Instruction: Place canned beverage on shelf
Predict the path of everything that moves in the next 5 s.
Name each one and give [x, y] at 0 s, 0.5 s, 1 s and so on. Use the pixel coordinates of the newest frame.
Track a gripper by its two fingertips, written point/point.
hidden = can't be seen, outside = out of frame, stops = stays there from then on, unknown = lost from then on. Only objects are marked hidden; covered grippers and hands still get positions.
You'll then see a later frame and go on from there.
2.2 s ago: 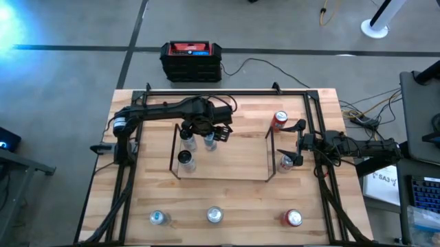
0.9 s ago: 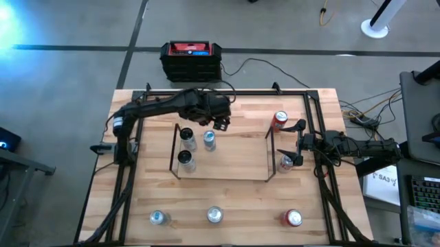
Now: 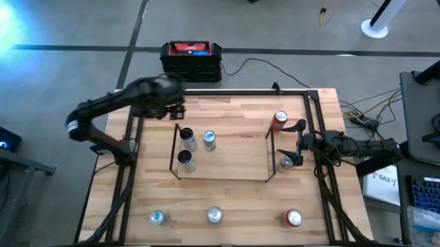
robot's left gripper: [160, 115]/[173, 116] [149, 147]/[161, 146] [144, 178]/[157, 176] [150, 203]/[163, 198] [157, 217]/[166, 210] [157, 218]/[164, 211] [155, 222]/[169, 209] [151, 226]/[168, 210] [151, 226]/[168, 211] [150, 225]/[166, 211] [153, 222]/[165, 211]

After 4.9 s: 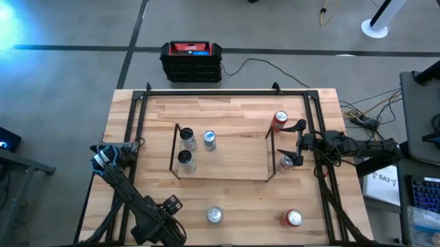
robot's left gripper: [152, 222]/[166, 210] [155, 221]/[164, 214] [155, 218]/[167, 215] [161, 209]/[172, 211] [168, 206]/[178, 213] [171, 209]/[180, 218] [174, 211]/[181, 221] [172, 210]/[181, 220] [169, 210]/[184, 221] [161, 225]/[182, 219] [166, 219]/[187, 212]

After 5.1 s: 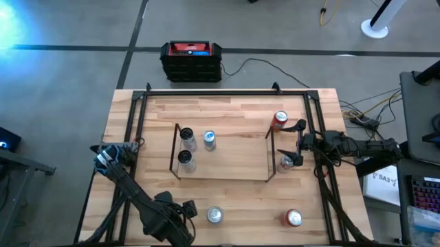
robot's left gripper: [166, 218]/[186, 211] [169, 217]/[184, 211] [173, 217]/[184, 214] [180, 202]/[191, 203] [190, 185]/[202, 188] [199, 176]/[210, 180] [200, 165]/[211, 170] [202, 158]/[213, 162] stops

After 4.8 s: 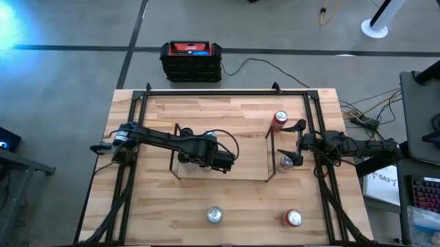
robot's left gripper: [203, 158]/[213, 161] [203, 159]/[214, 162] [202, 158]/[215, 162] [199, 159]/[216, 164] [200, 167]/[218, 171] [201, 186]/[219, 188] [202, 199]/[221, 201] [209, 208]/[228, 211] [206, 215]/[225, 218] stops

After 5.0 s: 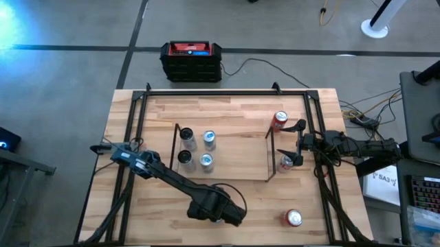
wide silver soda can: [214, 215] [216, 214] [217, 211] [222, 202] [225, 195] [226, 188] [228, 177] [228, 169] stops
robot's left gripper: [209, 217]/[224, 219] [210, 216]/[224, 218] [211, 211]/[226, 214] [216, 199]/[230, 204] [218, 195]/[231, 200] [218, 192]/[231, 197] [222, 177]/[235, 182] [221, 168]/[234, 173] [220, 165]/[233, 171] stops

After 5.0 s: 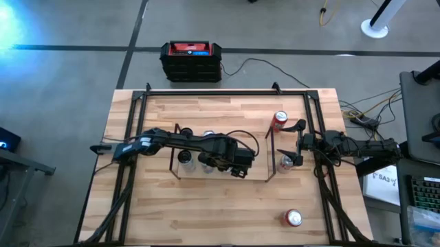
robot's left gripper: [220, 165]/[233, 170] [219, 166]/[233, 171] [219, 165]/[233, 171] [220, 164]/[237, 170] [221, 162]/[238, 168] [220, 156]/[237, 162] [200, 144]/[217, 150] [157, 126]/[171, 134] [159, 112]/[169, 126] [164, 115]/[172, 127] [159, 115]/[166, 127]

